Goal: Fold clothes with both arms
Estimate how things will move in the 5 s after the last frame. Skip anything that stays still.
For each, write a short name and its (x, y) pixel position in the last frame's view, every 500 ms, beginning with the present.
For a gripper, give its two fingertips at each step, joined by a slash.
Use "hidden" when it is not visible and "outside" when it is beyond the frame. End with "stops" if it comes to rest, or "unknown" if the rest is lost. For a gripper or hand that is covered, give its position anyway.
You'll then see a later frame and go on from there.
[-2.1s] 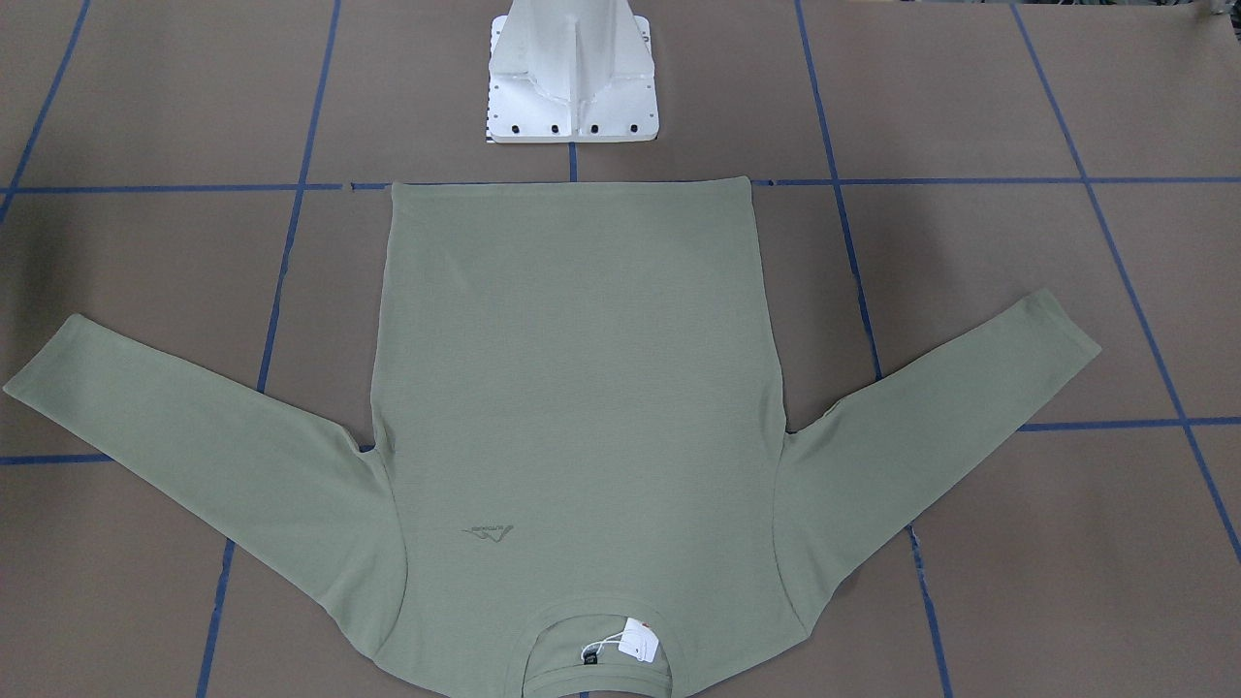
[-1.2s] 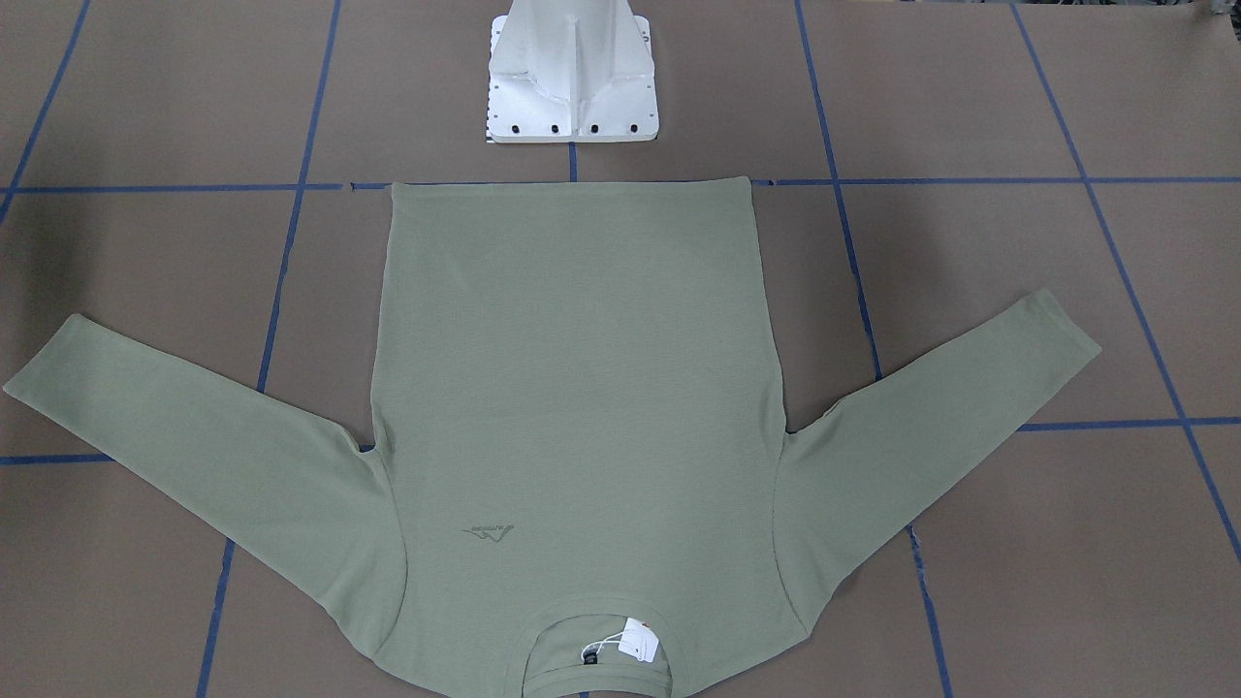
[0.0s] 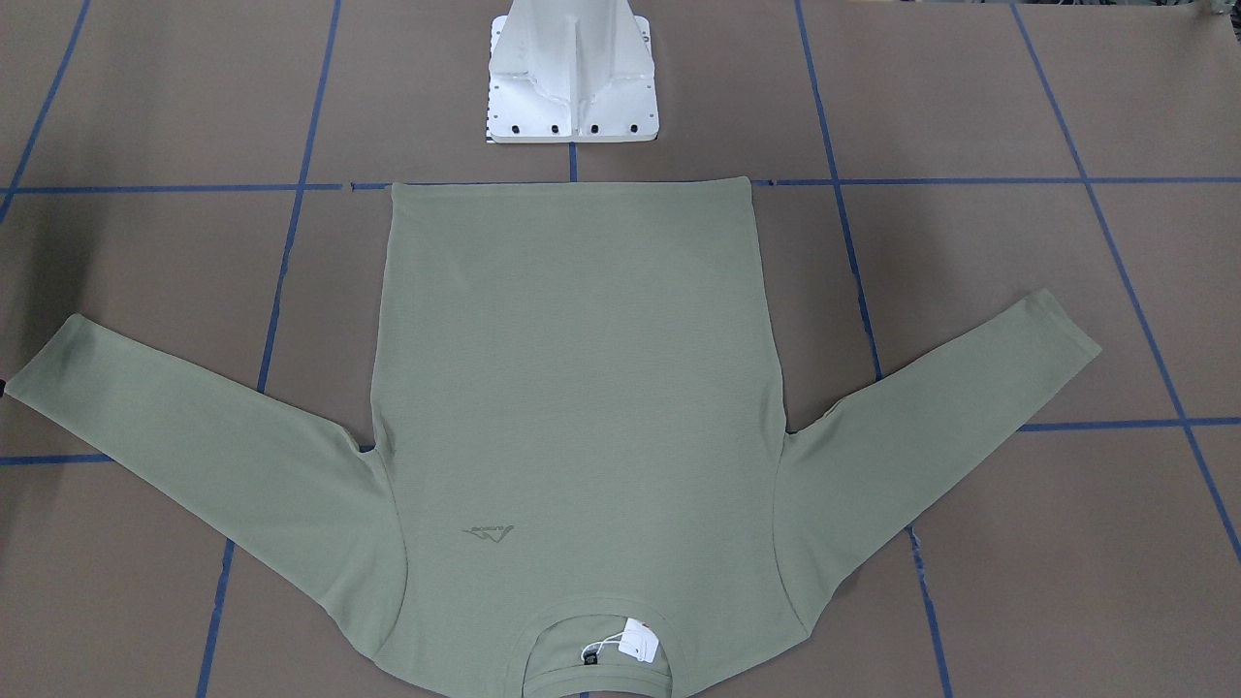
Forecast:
green long-sleeve shirt: (566, 452) (566, 452) (566, 452) (566, 452) (566, 452) (566, 452) (577, 453) (595, 455) (612, 451) (629, 446) (630, 446)
robot's right gripper: (21, 395)/outside (38, 392)/outside (35, 388)/outside (32, 387)/outside (27, 384)/(13, 383) (40, 375)/(38, 375) (103, 365)/(101, 365) (317, 380)/(315, 379) (542, 403)/(540, 402) (725, 411)/(722, 411) (780, 409)/(777, 409)

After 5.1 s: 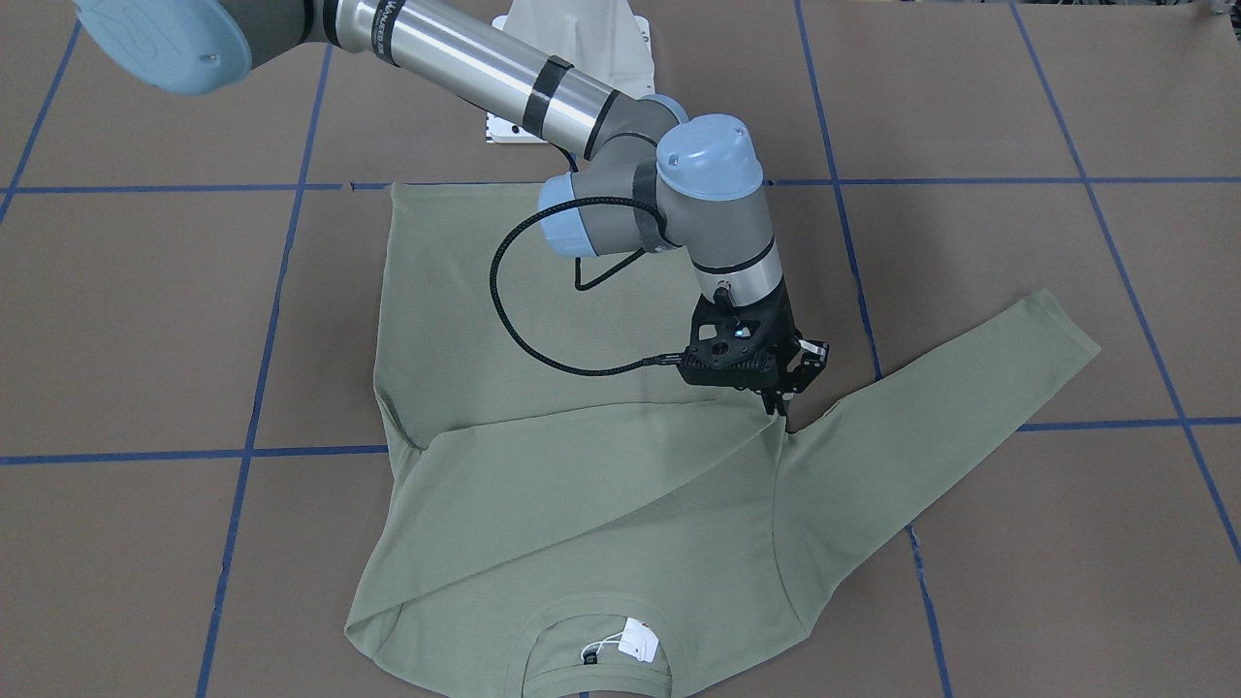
robot's left gripper: outside outside (1186, 328)/(1113, 309) (1127, 331)/(1065, 318) (1119, 333)/(1067, 327) (1115, 344)/(1065, 336) (1114, 353)/(1064, 346) (1112, 351)/(1068, 346) (1106, 352)/(1071, 349) (1086, 352)/(1085, 352) (1070, 343)/(1069, 343)
robot's right gripper: (782, 412)/(777, 412) (825, 411)/(765, 408) (793, 382)/(712, 371) (596, 380)/(523, 369) (447, 372)/(376, 366) (436, 371)/(365, 365) (432, 373)/(362, 367) (432, 371)/(362, 364) (428, 366)/(358, 360) stops

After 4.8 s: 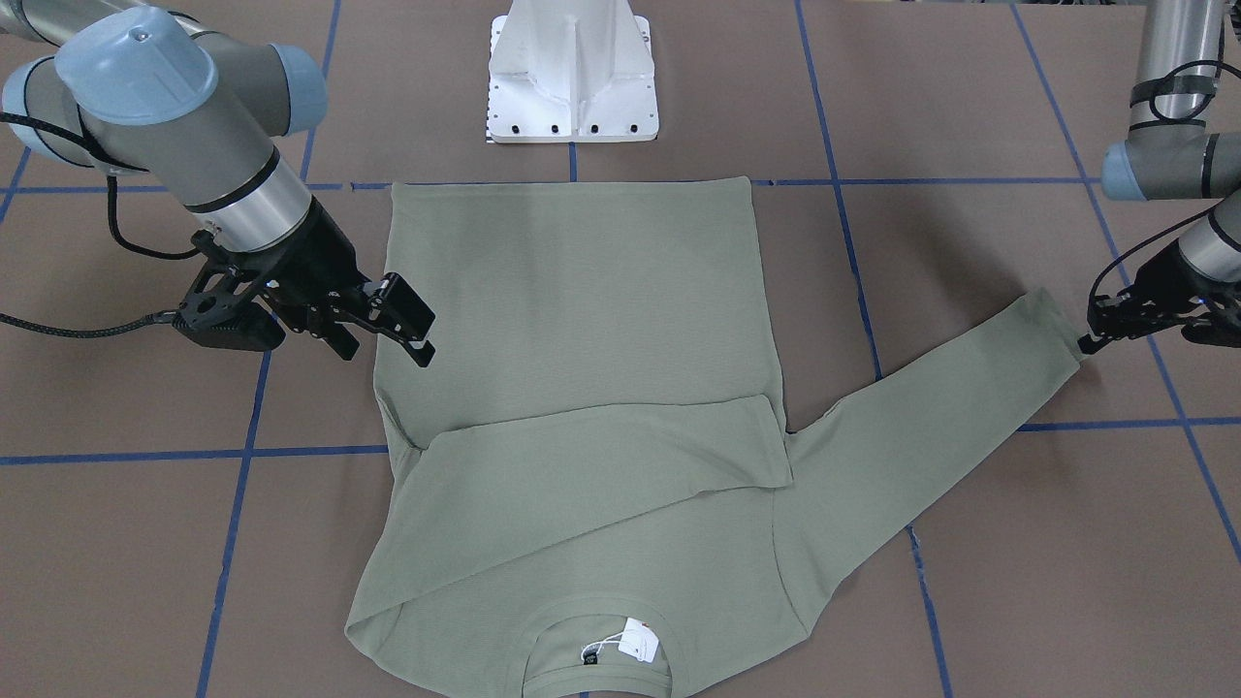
green long-sleeve shirt: (630, 446) (627, 446) (612, 445) (596, 444) (589, 444) stops
robot's left gripper: (1080, 350)/(1080, 350) (1033, 326)/(1033, 326) (916, 310)/(916, 310) (689, 346)/(689, 346) (467, 421)/(466, 421) (415, 429)/(415, 429) (405, 432)/(401, 432) (431, 396)/(394, 400) (535, 325)/(504, 323) (610, 284)/(582, 278) (620, 276)/(591, 268)
robot's right gripper: (427, 362)/(357, 356) (415, 354)/(346, 349) (341, 345)/(272, 341) (235, 345)/(164, 343) (210, 344)/(138, 342) (180, 352)/(109, 347) (163, 355)/(92, 348) (199, 341)/(132, 333) (351, 255)/(295, 242) (434, 200)/(386, 183) (428, 201)/(387, 180)

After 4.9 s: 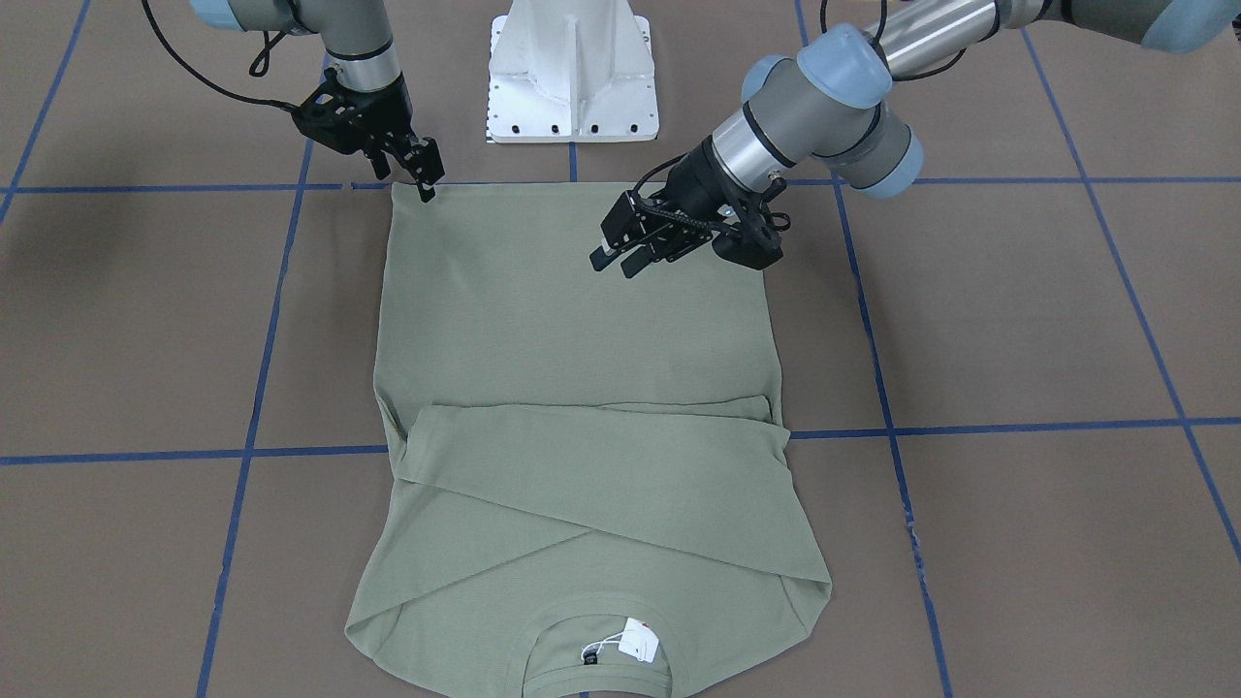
robot's left gripper: (619, 276)/(591, 268) (620, 275)/(591, 268) (620, 275)/(591, 268) (621, 274)/(593, 267) (636, 266)/(608, 258) (730, 230)/(702, 230) (770, 193)/(742, 202) (768, 189)/(742, 198) (757, 188)/(734, 196) (745, 188)/(741, 189) (734, 168)/(732, 168)
robot's right gripper: (429, 201)/(387, 180) (423, 205)/(386, 183) (417, 203)/(388, 186) (413, 200)/(393, 188) (405, 189)/(403, 188) (408, 173)/(407, 172) stops

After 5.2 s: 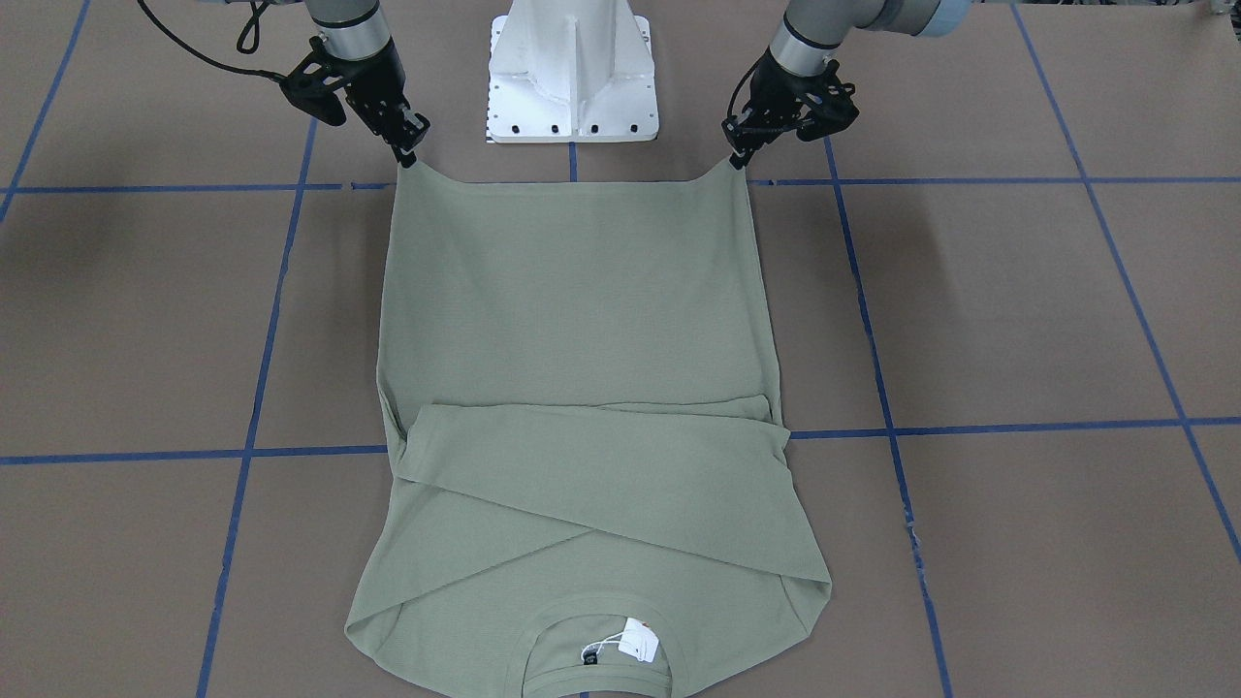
green long-sleeve shirt: (584, 442) (581, 438) (577, 434) (577, 442) (580, 460) (583, 479) stops
robot's left gripper: (724, 143)/(723, 144) (709, 85)/(708, 85) (717, 129)/(715, 129) (786, 266)/(784, 267) (808, 395)/(806, 395) (820, 495)/(818, 495) (831, 516)/(830, 516) (836, 519)/(824, 521) (849, 526)/(830, 529) stops
robot's right gripper: (405, 152)/(404, 151) (383, 120)/(382, 120) (374, 178)/(373, 177) (356, 285)/(354, 285) (341, 446)/(339, 445) (357, 552)/(356, 551) (355, 574)/(354, 572) (362, 578)/(350, 569) (365, 529)/(341, 511) (355, 421)/(326, 397) (368, 398)/(343, 370)

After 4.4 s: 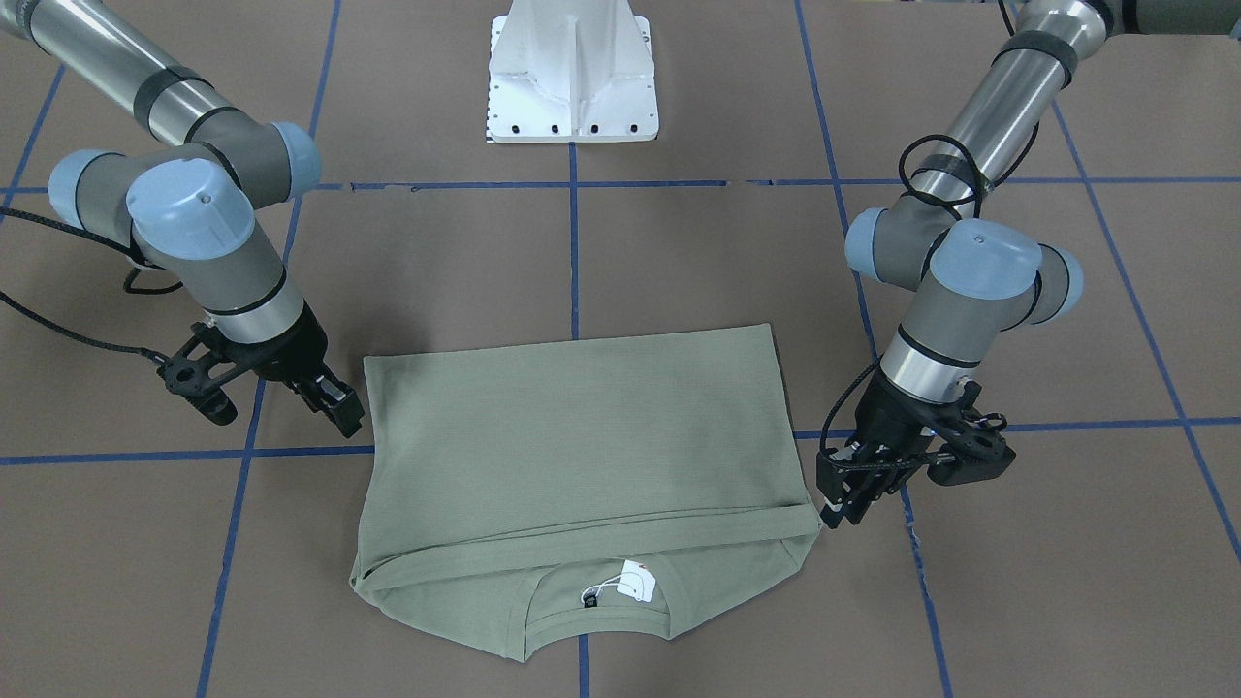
green long-sleeve shirt: (584, 483) (584, 483) (584, 483) (584, 483) (563, 454) (533, 412) (500, 354) (478, 306) (475, 297) stops
robot's left gripper: (847, 524)/(827, 527) (846, 520)/(825, 523) (844, 516)/(822, 519) (843, 516)/(822, 519) (843, 515)/(821, 518) (834, 487)/(812, 489) (788, 389)/(766, 391) (728, 314)/(701, 314) (712, 299)/(680, 300) stops
robot's right gripper: (353, 434)/(325, 412) (363, 401)/(338, 374) (386, 388)/(361, 362) (382, 383)/(368, 368) (369, 354)/(367, 353) (370, 238)/(368, 237) (399, 136)/(397, 135) (418, 98)/(405, 91) (424, 118)/(382, 96) (395, 179)/(357, 154) (401, 209)/(364, 183)

